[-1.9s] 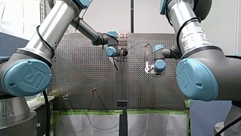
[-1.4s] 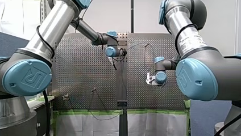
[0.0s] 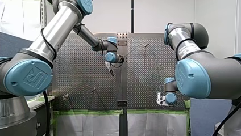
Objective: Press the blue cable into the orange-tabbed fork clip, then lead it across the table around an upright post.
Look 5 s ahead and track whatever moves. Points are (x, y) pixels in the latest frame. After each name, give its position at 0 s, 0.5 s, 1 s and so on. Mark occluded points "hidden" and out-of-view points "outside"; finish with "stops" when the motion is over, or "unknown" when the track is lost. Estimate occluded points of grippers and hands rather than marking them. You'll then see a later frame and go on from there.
blue cable: (121, 76) (121, 75) (122, 74) (122, 73) (122, 73) (122, 73) (123, 73) (124, 73) (125, 73) (126, 74) (127, 76)
robot's left gripper: (122, 60) (122, 60) (122, 60) (123, 63) (120, 65) (120, 64) (123, 58) (127, 47) (134, 38) (139, 35) (142, 40)
robot's right gripper: (171, 103) (176, 115) (179, 121) (179, 120) stops

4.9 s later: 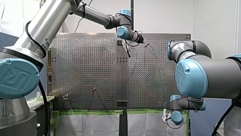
robot's left gripper: (142, 40) (140, 43) (140, 44) (139, 44) (136, 43) (136, 43) (136, 43) (133, 46) (125, 46) (118, 41) (112, 36)

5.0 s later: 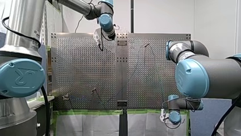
robot's left gripper: (112, 36) (106, 35) (106, 50) (102, 67) (97, 77) (94, 86) (86, 100) (80, 106) (90, 97) (94, 95) (93, 94)

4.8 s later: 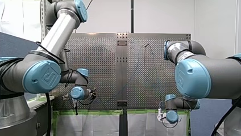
robot's left gripper: (94, 95) (91, 94) (89, 94) (85, 96) (83, 94) (80, 93) (83, 96) (85, 97) stops

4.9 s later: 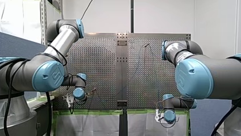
robot's left gripper: (84, 98) (84, 102) (84, 103) (87, 97) (88, 90) (88, 90) (89, 93) (87, 92) stops

